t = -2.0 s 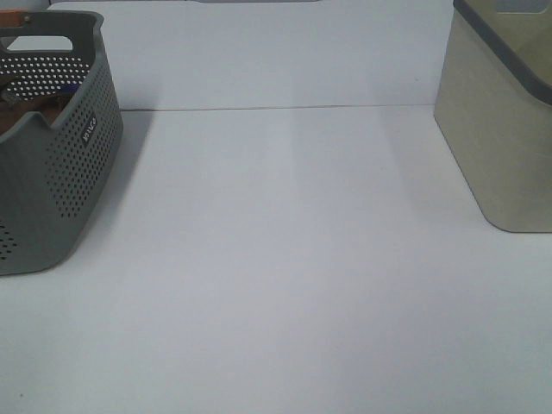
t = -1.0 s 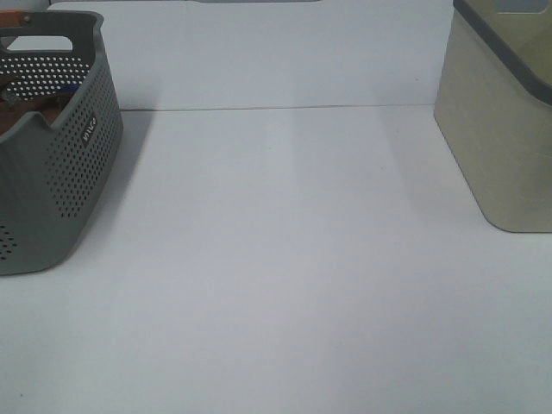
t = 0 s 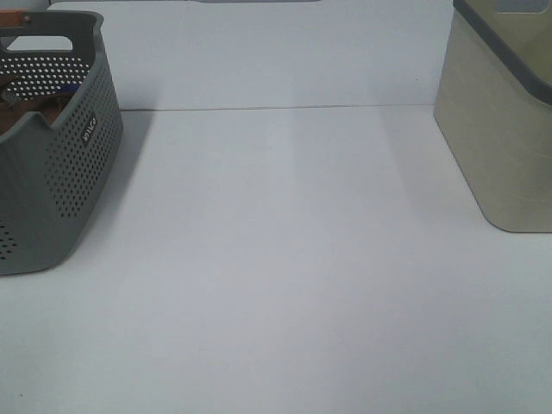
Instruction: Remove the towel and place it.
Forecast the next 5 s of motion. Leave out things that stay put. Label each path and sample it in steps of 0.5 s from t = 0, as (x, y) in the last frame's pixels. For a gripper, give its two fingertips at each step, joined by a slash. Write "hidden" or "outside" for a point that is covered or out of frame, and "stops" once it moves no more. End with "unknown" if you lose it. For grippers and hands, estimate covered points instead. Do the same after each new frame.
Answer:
left gripper: outside outside outside outside outside outside outside outside outside (0, 53)/(3, 61) (0, 87)/(9, 93)

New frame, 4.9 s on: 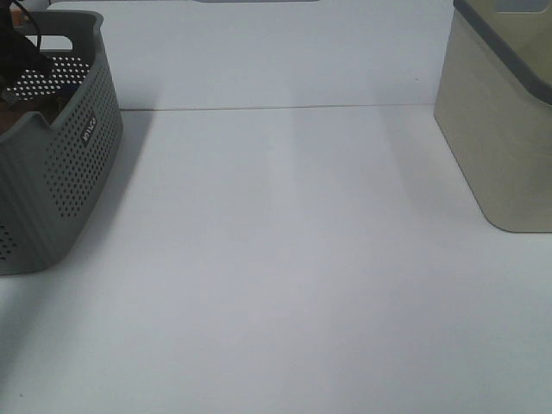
brown towel: (22, 112) (22, 112) (22, 112) (22, 112) (24, 100) (27, 76) (49, 64) (87, 60) (125, 56) (151, 58) (169, 63)
left gripper: (0, 86)/(9, 91) (0, 94)/(15, 101) (2, 96)/(13, 101) (3, 98)/(11, 100) outside outside outside outside outside outside outside
right gripper: outside outside outside outside outside outside outside outside (411, 112)/(455, 84) (372, 121)/(400, 85) (307, 137)/(309, 87)

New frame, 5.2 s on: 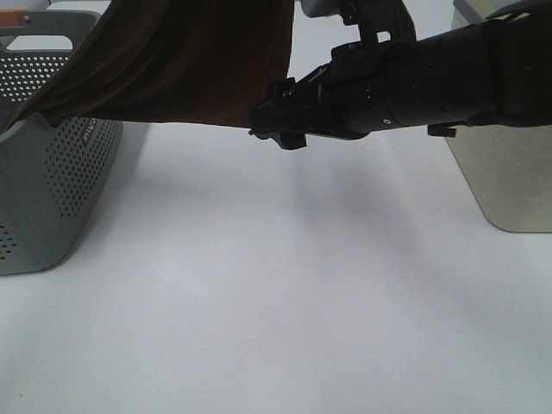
brown towel: (176, 66) (179, 64) (180, 66) (200, 80) (220, 94) (250, 97) (318, 107) (374, 140) (348, 134) (312, 131) (284, 104)
right gripper: (281, 143)/(273, 88) (278, 145)/(271, 92) (278, 139)/(271, 90) (284, 154)/(281, 120) (291, 169)/(292, 151) (340, 168)/(344, 161) (421, 148)/(427, 141) outside outside outside outside

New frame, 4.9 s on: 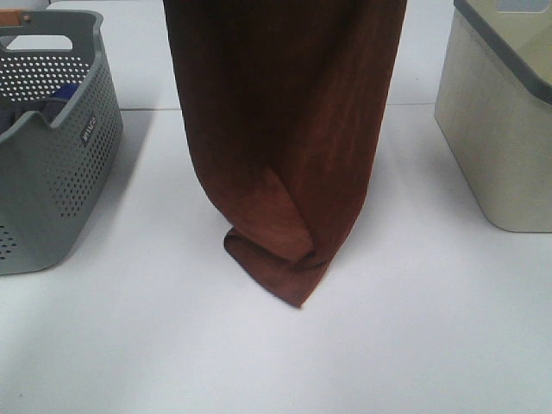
brown towel: (284, 119) (285, 63) (282, 75) (289, 102) (302, 136) (304, 196) (286, 285) (281, 307) (285, 309) stops
left gripper: outside outside outside outside outside (79, 198)/(89, 193) (59, 361)/(71, 357) outside outside outside (84, 244)/(140, 248)
right gripper: outside outside outside outside outside (510, 201)/(521, 204) (540, 298)/(550, 302) outside outside outside (459, 327)/(520, 324)

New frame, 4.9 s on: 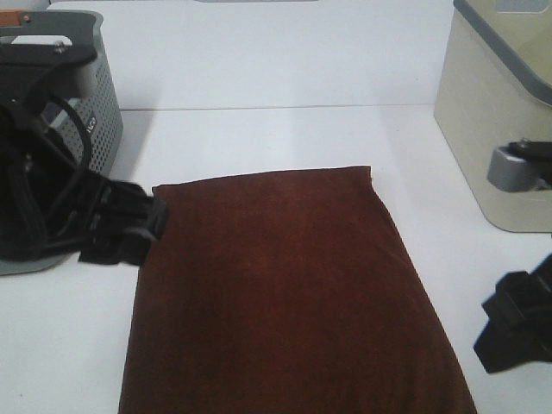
left gripper: (85, 259)/(140, 262) (81, 204)/(140, 209) (83, 174)/(142, 182) (90, 179)/(144, 191) (99, 180)/(149, 191) (134, 182)/(166, 191) (156, 172)/(200, 183) (161, 189)/(208, 201) (151, 198)/(202, 202) (166, 203)/(213, 205) (178, 189)/(219, 192)
right gripper: (480, 359)/(545, 357) (401, 240)/(450, 234) (350, 168)/(387, 161) (347, 167)/(377, 164) (357, 173)/(381, 170) (361, 185)/(375, 183) (370, 186)/(376, 184) (377, 187)/(383, 186) stops

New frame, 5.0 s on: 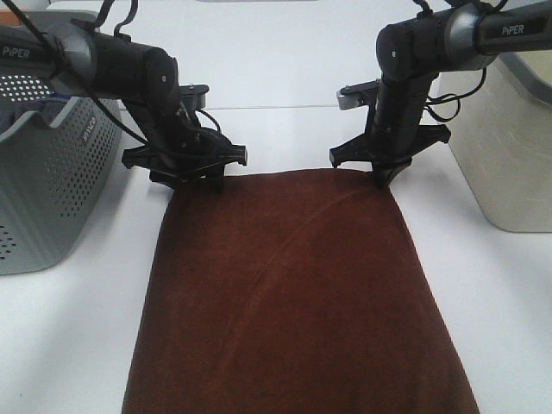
brown towel: (290, 310) (290, 310) (291, 302) (290, 275) (282, 257) (287, 257) (292, 257) (291, 254) (292, 254) (292, 257) (292, 267)
left gripper: (178, 189)/(219, 192) (196, 186)/(206, 189) (188, 169)/(196, 172) (187, 117)/(193, 118) (182, 89)/(189, 89) (192, 81)/(200, 80) (200, 76)/(208, 74) (198, 74)/(206, 72) (205, 72)/(213, 70) (205, 73)/(217, 71) (185, 71)/(221, 70)
right gripper: (379, 188)/(386, 186) (380, 187)/(386, 185) (380, 172)/(386, 170) (375, 107)/(381, 105) (364, 79)/(370, 78) (355, 77)/(361, 78) (346, 77)/(352, 80) (350, 72)/(356, 74) (358, 71)/(364, 74) (357, 72)/(367, 75) (350, 69)/(382, 73)

